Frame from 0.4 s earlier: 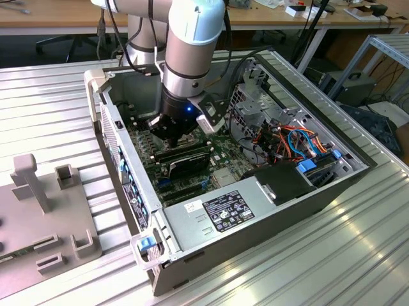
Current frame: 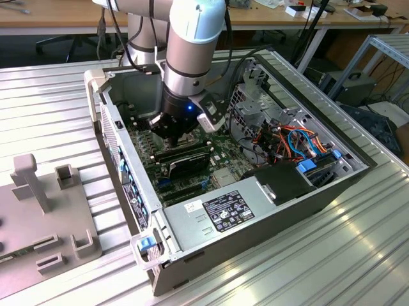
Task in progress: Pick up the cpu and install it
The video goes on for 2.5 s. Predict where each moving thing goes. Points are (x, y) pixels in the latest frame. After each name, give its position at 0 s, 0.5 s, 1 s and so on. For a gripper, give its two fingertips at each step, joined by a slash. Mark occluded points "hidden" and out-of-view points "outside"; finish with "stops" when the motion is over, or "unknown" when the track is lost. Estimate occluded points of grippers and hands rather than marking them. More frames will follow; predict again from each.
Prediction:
gripper: (173, 143)/(173, 143) (176, 140)/(175, 140) (181, 136)/(180, 136) (180, 131)/(180, 131) (181, 127)/(181, 127) (181, 126)/(181, 126)

